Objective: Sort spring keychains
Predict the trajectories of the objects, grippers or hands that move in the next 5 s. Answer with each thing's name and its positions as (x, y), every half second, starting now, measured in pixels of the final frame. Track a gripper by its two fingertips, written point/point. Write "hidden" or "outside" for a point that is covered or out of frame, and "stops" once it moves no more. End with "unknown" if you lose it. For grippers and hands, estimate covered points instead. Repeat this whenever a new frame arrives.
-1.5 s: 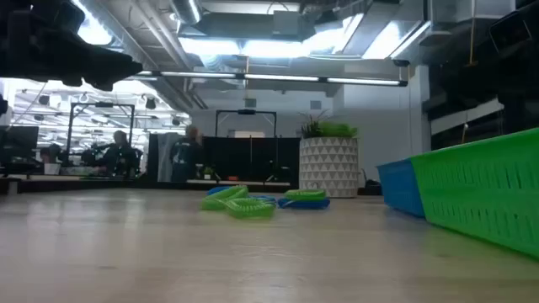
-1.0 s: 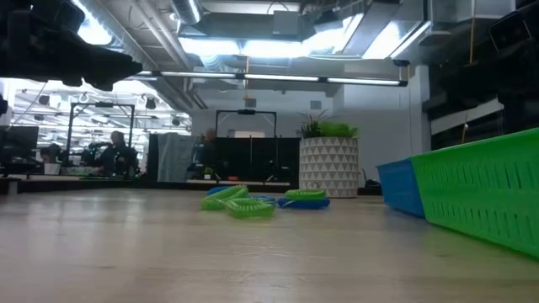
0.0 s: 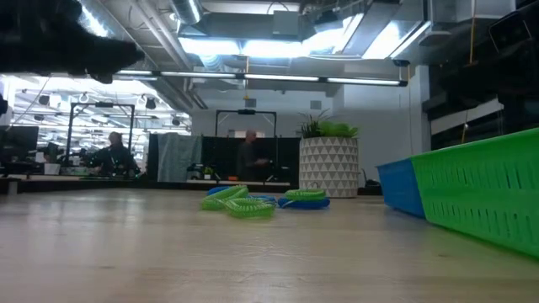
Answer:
blue spring keychain: (225, 192) (225, 192) (225, 192) (225, 192) (225, 192) (225, 192) (227, 192) (231, 192) (236, 191) stops
left gripper: (145, 56)/(141, 54) (155, 61)/(150, 59) (165, 65)/(159, 64) (177, 88)/(174, 86) (194, 136)/(197, 133) (210, 184)/(219, 179) (207, 194)/(225, 186) (209, 196)/(231, 187) (212, 196)/(231, 188) (212, 196)/(221, 192) (221, 174)/(226, 171)

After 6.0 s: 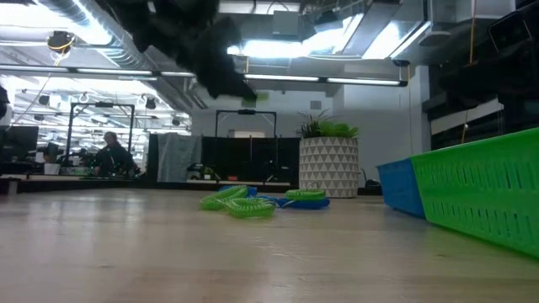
green spring keychain: (255, 99) (284, 23) (276, 2) (323, 2) (380, 27) (436, 56) (478, 84) (470, 103) (459, 102) (490, 69) hidden
left gripper: (255, 99)/(257, 96) (282, 21)/(283, 17) (275, 0)/(273, 0) (323, 0)/(320, 0) (385, 27)/(382, 25) (446, 58)/(443, 54) (492, 87)/(490, 80) (479, 108)/(482, 99) (465, 105)/(470, 95) (493, 69)/(497, 53) (529, 61)/(505, 50)

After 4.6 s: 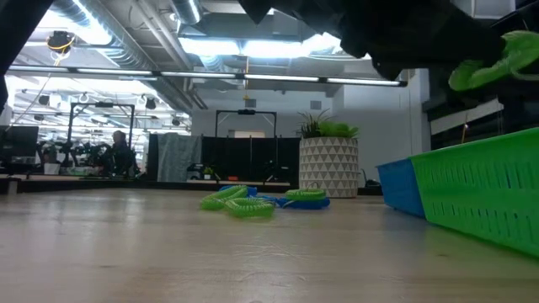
blue spring keychain: (237, 191) (237, 191) (237, 191) (237, 191) (237, 191) (237, 191) (246, 192) (246, 192) (248, 180) (266, 122) (281, 86)
left gripper: (501, 61)/(504, 43) (536, 61)/(505, 52) (410, 131)/(405, 129) (286, 175)/(295, 171) (235, 177)/(249, 175) (225, 179)/(237, 176) (232, 194)/(242, 189) (234, 193)/(241, 190) (240, 179)/(244, 177) (261, 115)/(265, 113) (277, 77)/(280, 74)

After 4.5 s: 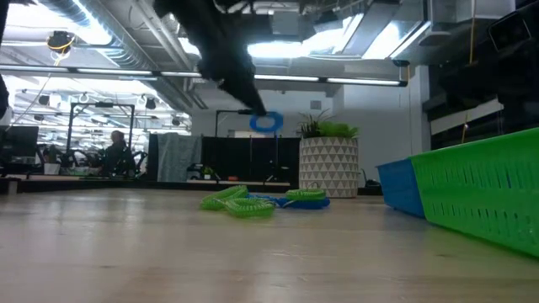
blue spring keychain: (266, 122) (281, 86) (296, 50) (314, 31) (346, 46) (363, 61) (369, 52) (394, 54) (434, 94) (438, 133) (426, 138)
left gripper: (261, 115)/(265, 113) (277, 77)/(280, 74) (293, 40)/(295, 36) (309, 19)/(311, 14) (342, 33)/(343, 28) (359, 48)/(361, 43) (365, 38)/(366, 33) (391, 39)/(392, 34) (432, 80)/(434, 73) (437, 120)/(440, 114) (425, 127)/(427, 121)

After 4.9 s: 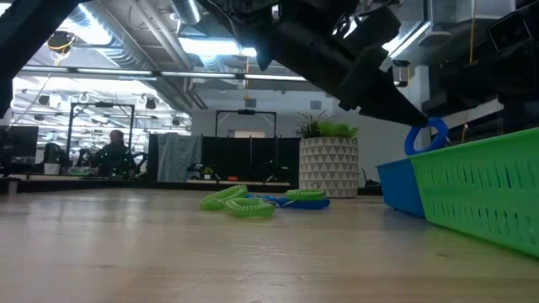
left gripper: (425, 126)/(428, 121) (422, 128)/(426, 122) (419, 129)/(424, 124) (405, 139)/(410, 133) (354, 106)/(358, 102) (290, 113)/(296, 108) (235, 156)/(244, 152) (224, 177)/(235, 172) (222, 180)/(234, 174) (212, 198)/(229, 192) (212, 201)/(224, 197)

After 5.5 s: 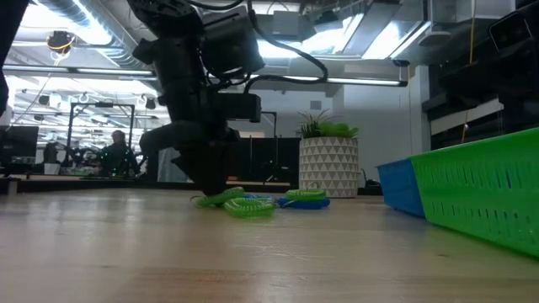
green spring keychain: (219, 198) (227, 161) (232, 91) (243, 51) (276, 46) (310, 34) (344, 19) (371, 4) (419, 44) (453, 54) (480, 62)
left gripper: (214, 200)/(221, 198) (221, 164)/(227, 161) (229, 90)/(234, 86) (239, 55)/(247, 52) (271, 55)/(280, 54) (309, 42)/(318, 39) (347, 24)/(356, 19) (376, 13)/(385, 8) (419, 56)/(424, 50) (451, 63)/(456, 56) (477, 69)/(482, 61)

